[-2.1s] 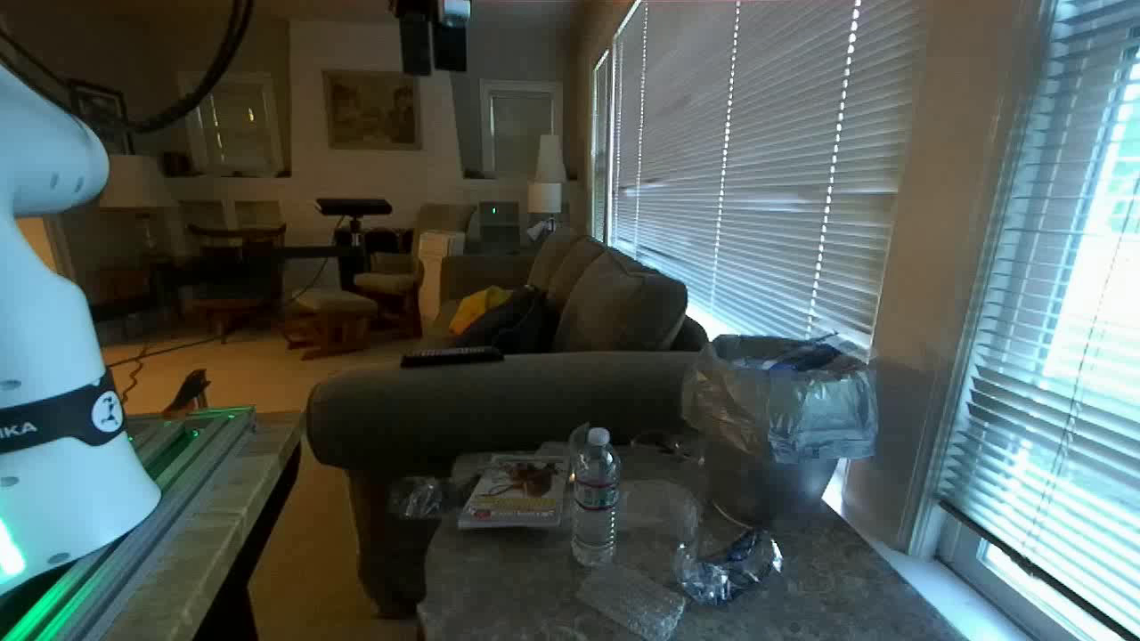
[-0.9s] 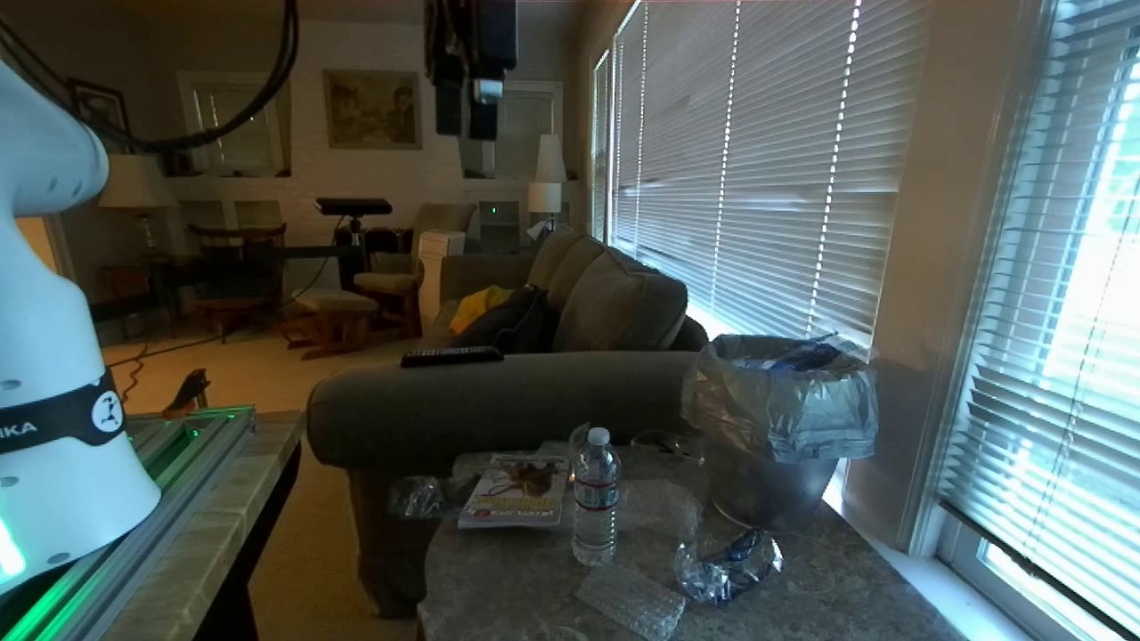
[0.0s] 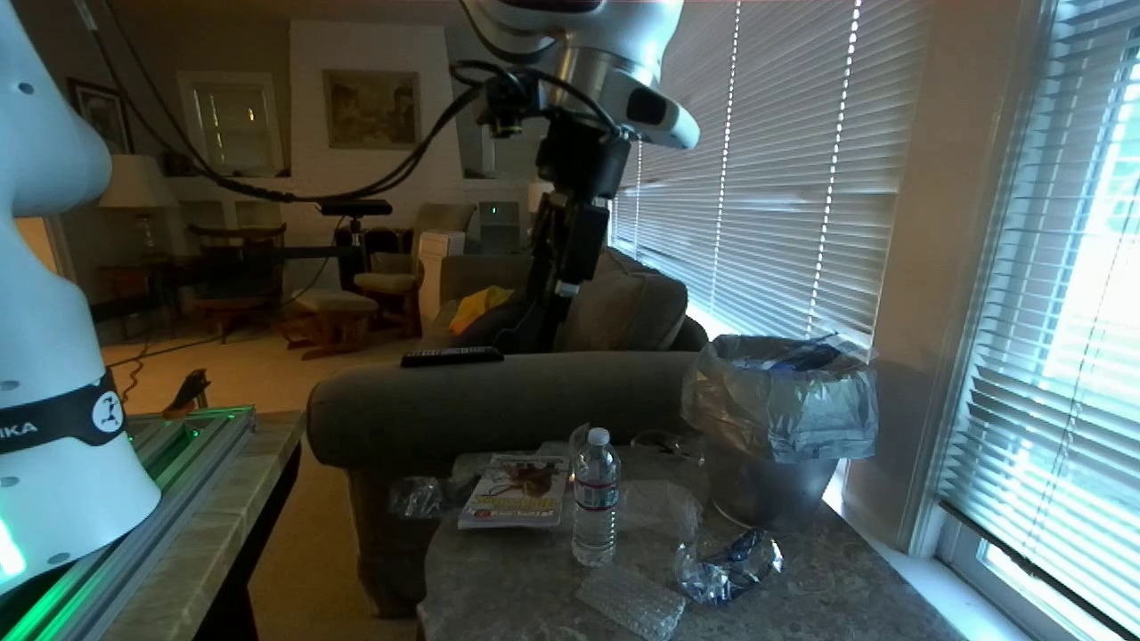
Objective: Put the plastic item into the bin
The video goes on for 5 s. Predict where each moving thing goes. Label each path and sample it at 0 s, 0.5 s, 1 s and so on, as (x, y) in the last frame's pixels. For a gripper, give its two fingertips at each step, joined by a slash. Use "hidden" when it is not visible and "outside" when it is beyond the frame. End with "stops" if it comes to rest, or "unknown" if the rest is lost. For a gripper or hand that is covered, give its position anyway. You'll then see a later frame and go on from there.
gripper: (554, 318)/(535, 295) (611, 392)/(604, 359) (624, 423)/(618, 386) (612, 478)/(610, 437) (631, 530)/(637, 485) (656, 565)/(667, 517) (660, 592)/(671, 541) (659, 597)/(670, 545) (639, 618)/(654, 566) (626, 624)/(642, 572) (629, 622)/(639, 589)

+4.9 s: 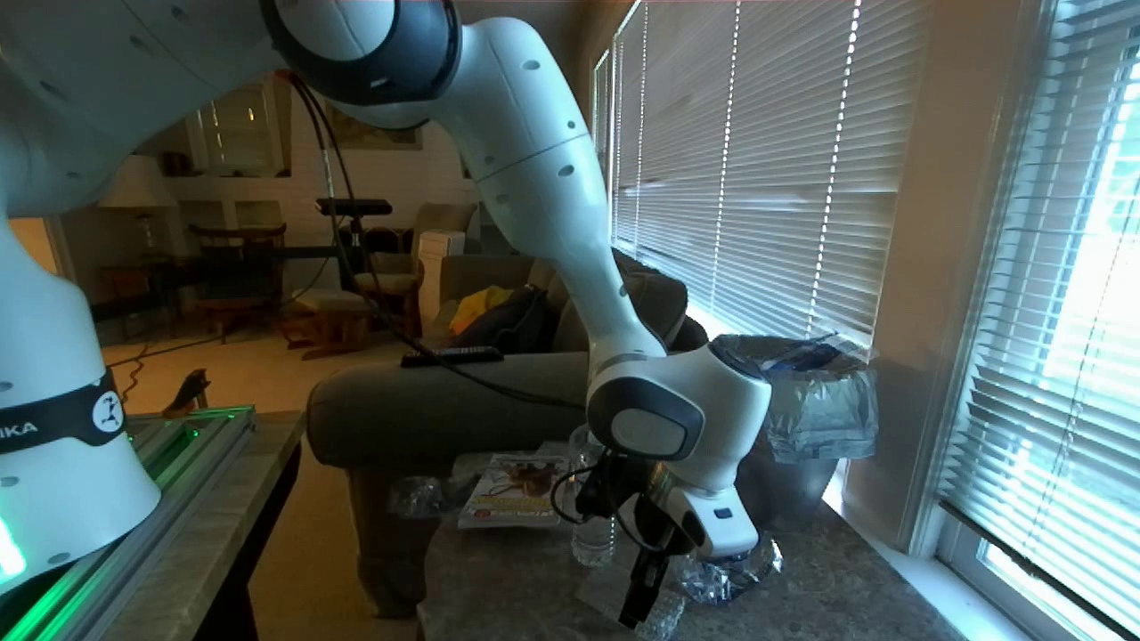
bubble wrap piece: (632, 602) (637, 597) (648, 607) (678, 548) (666, 426) (658, 346) (664, 299) (695, 279) (741, 295) (760, 330) (763, 349)
gripper: (627, 624)/(639, 583) (638, 611)/(642, 600) (650, 618)/(651, 616) (681, 558)/(681, 556) (673, 436)/(673, 435) (665, 351)/(665, 350) (663, 304)/(664, 303) (702, 282)/(702, 281) (751, 299)/(751, 298) (765, 339)/(765, 338) (772, 368)/(773, 367)

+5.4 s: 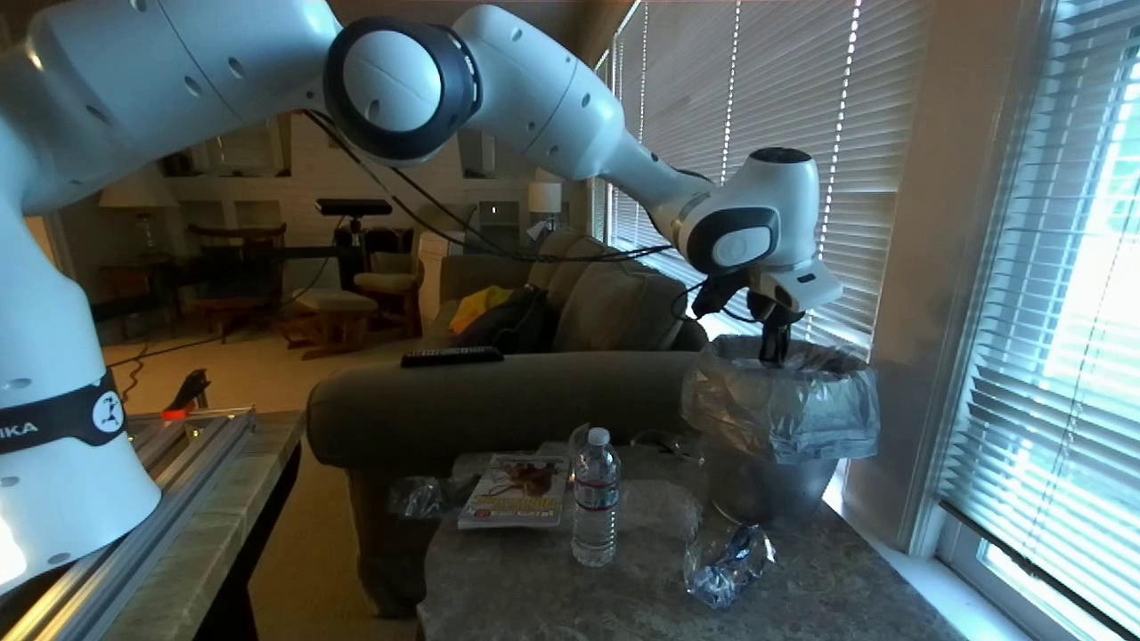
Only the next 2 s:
clear zip bag with blue seal: (809, 363) (824, 362) (851, 343) (844, 349) (832, 360)
gripper: (776, 378)/(777, 377) (784, 384)/(789, 364) (814, 363)/(813, 327) (800, 361)/(794, 325) (791, 386)/(780, 351)

